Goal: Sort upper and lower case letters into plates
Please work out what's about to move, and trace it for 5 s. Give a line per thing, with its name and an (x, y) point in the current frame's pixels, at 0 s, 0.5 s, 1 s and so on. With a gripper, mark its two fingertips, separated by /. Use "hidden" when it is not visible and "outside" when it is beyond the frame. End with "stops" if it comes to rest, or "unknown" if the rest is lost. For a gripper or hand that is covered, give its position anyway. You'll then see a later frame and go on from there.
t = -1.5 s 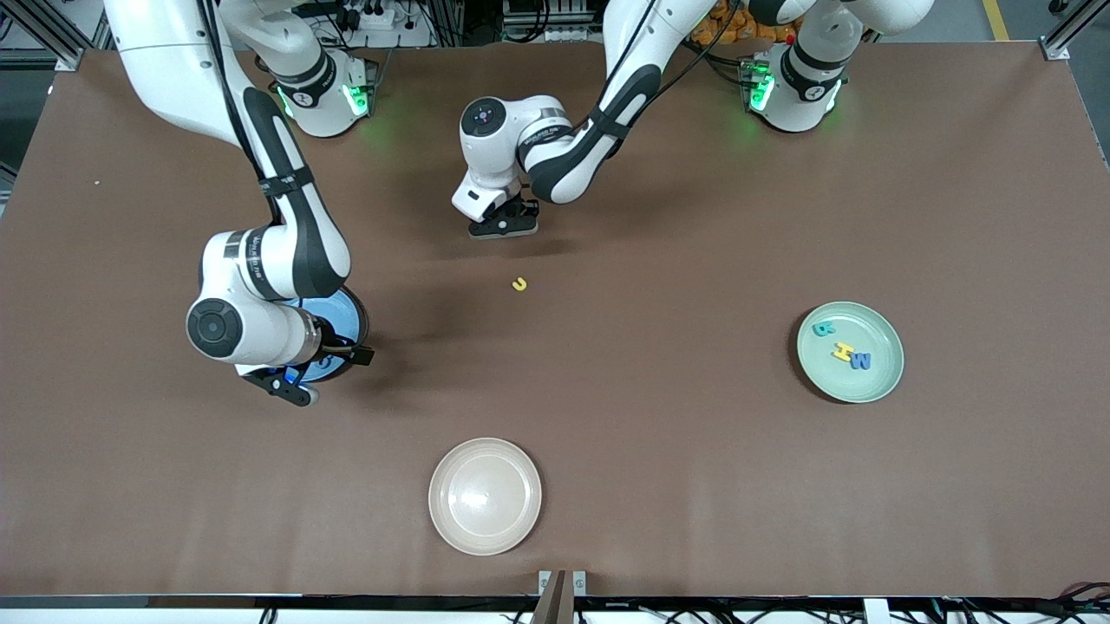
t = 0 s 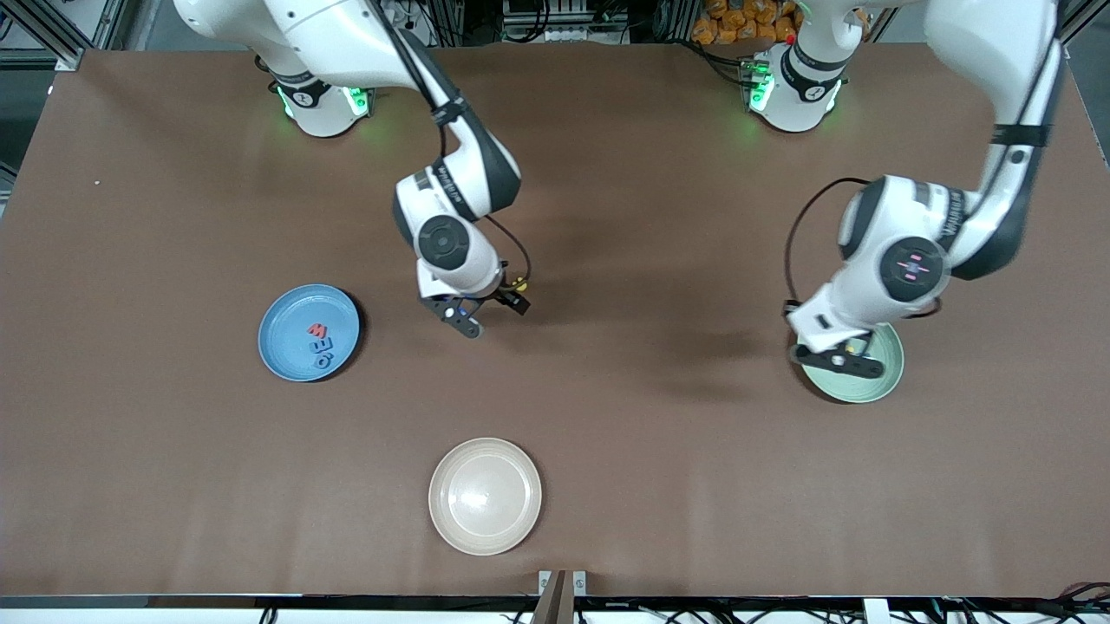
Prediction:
robot's left gripper: (800, 327)/(820, 331) (833, 332)/(866, 338) (848, 316)/(911, 329) (902, 264)/(976, 274) (929, 233)/(1006, 235) (947, 232)/(1024, 230) (963, 231)/(1041, 228) (961, 232)/(1039, 228) (947, 234)/(1023, 233) (933, 236)/(1007, 236) (929, 236)/(1003, 235)
robot's right gripper: (479, 279)/(515, 304) (494, 281)/(522, 313) (502, 278)/(529, 309) (507, 272)/(534, 302) (511, 276)/(534, 301) (516, 279)/(531, 296) (519, 280)/(528, 290) (505, 278)/(513, 286) (404, 281)/(415, 289) (307, 313)/(318, 319) (292, 319)/(310, 329)

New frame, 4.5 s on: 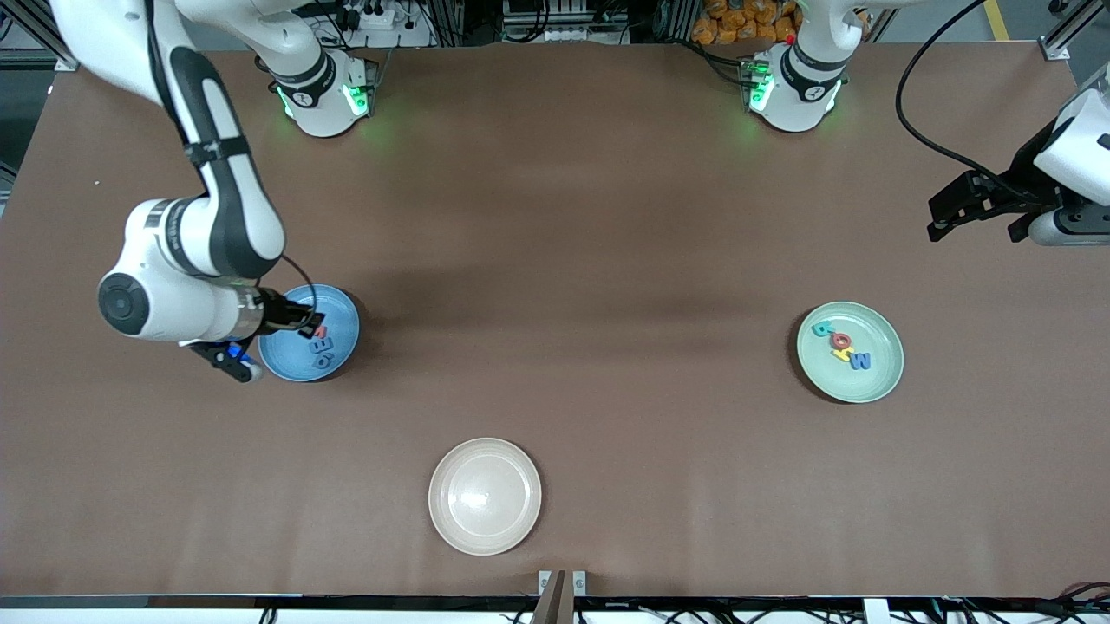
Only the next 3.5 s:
robot's right gripper: (311, 311)/(321, 317) (294, 319)/(309, 329) (252, 303)/(294, 325) (188, 271)/(239, 286) (135, 250)/(205, 255) (118, 243)/(188, 248) stops

